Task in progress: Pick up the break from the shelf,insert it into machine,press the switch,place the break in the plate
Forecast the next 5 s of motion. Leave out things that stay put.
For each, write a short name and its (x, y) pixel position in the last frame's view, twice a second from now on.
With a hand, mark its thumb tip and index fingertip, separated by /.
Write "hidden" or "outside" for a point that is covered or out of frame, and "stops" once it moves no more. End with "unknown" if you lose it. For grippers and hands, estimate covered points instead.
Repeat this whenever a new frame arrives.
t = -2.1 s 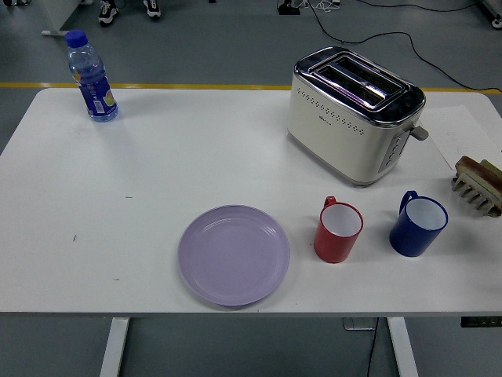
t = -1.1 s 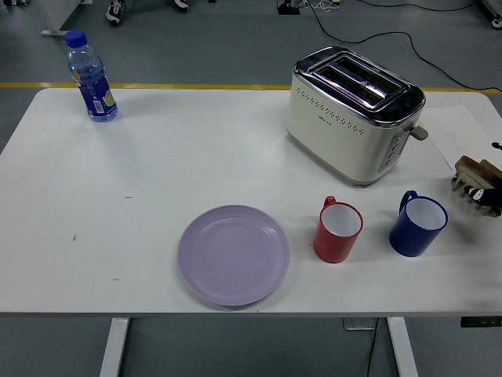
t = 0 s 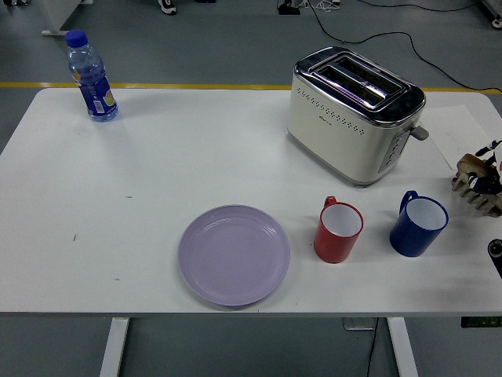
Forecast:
slice of bread: (480, 183) (480, 177) (490, 163) (500, 113) (496, 53) (463, 18) (411, 16) (375, 37) (367, 49) (368, 58) (365, 66)
black and white robot hand: (471, 174)/(476, 155) (478, 170)/(484, 152) (495, 148)/(500, 136) outside outside (477, 0)/(484, 0) (421, 1)/(428, 0) (379, 10)/(387, 4) (369, 26)/(378, 13) (369, 38)/(376, 21) (366, 49)/(372, 29)

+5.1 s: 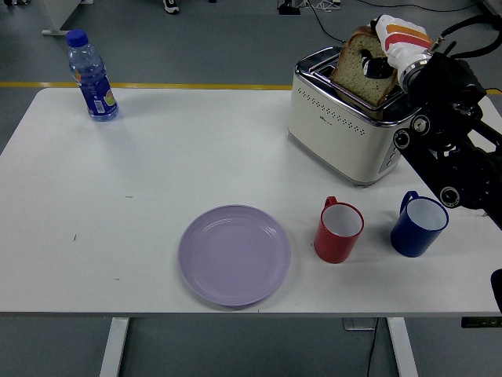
slice of bread: (364, 68) (356, 74) (350, 85) (346, 88) (346, 88) (346, 88) (346, 88) (346, 88) (346, 89) (345, 92) (344, 97)
grey toaster lever: hidden hidden hidden (420, 134) (420, 134) (420, 134) (420, 134) (420, 134) (419, 135) (417, 139) (414, 145)
black and white robot hand: (365, 52)/(371, 31) (349, 69)/(358, 35) (353, 52)/(372, 4) (404, 30)/(425, 3) (457, 56)/(453, 28) (448, 118)/(440, 97) (440, 152)/(432, 135) (434, 149)/(425, 134) (432, 148)/(422, 134) (425, 152)/(416, 138) (423, 159)/(414, 144)

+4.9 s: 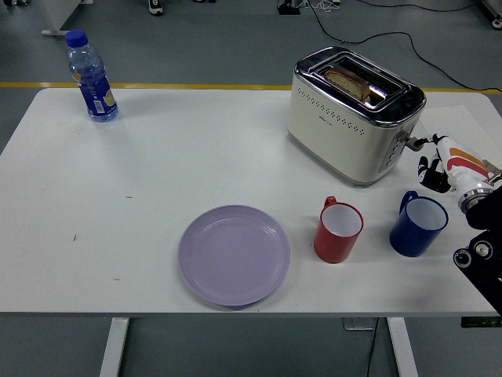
slice of bread: (344, 96) (344, 100) (344, 102) (344, 104) (349, 86) (345, 87) stops
grey toaster lever: (414, 145) (412, 148) (409, 152) (409, 154) (420, 134) (420, 134) (420, 134) (420, 134) (420, 134) (420, 134) hidden
black and white robot hand: (424, 158)/(415, 144) (421, 162)/(413, 147) (419, 163)/(411, 149) (420, 167)/(411, 152) (441, 159)/(433, 149) (455, 140)/(449, 129) (444, 125)/(457, 93) (408, 103)/(441, 57) (363, 80)/(390, 32) (339, 76)/(363, 31) (325, 82)/(345, 38)

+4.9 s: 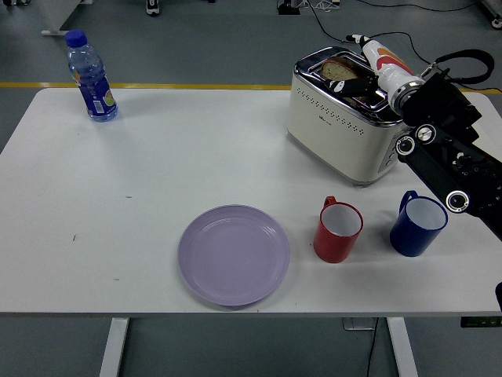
slice of bread: (344, 87) (344, 87) (344, 87) (346, 86) (348, 77) (347, 64) (351, 36) (362, 3) (324, 19) (251, 126) (242, 199)
black and white robot hand: (326, 82)/(347, 38) (319, 79)/(335, 38) (327, 84)/(342, 53) (337, 82)/(351, 60) (347, 73)/(355, 55) (346, 54)/(352, 38) (356, 16)/(363, 3) (369, 0)/(374, 0) (344, 0)/(353, 0) (265, 104)/(277, 82) (253, 177)/(265, 158)

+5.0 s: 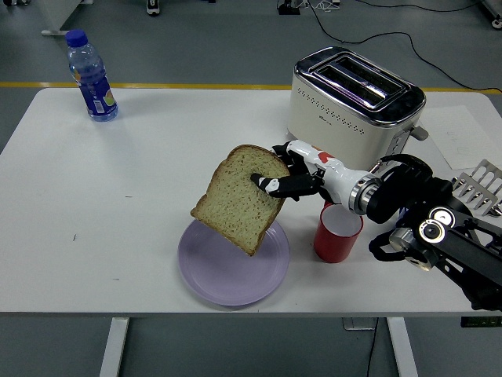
slice of bread: (242, 199) (233, 236) (226, 249) (227, 247) (224, 253) (215, 247) (212, 250) stops
purple plate: (234, 255) (234, 255) (234, 255) (234, 255) (234, 259) (220, 255) (214, 254) stops
black and white robot hand: (253, 177)/(265, 158) (242, 215)/(256, 199) (237, 229)/(249, 212) (235, 227)/(247, 208) (231, 233)/(238, 210) (233, 229)/(232, 204) (236, 209)/(231, 181) (238, 156)/(235, 125) (351, 82)/(333, 22) outside outside

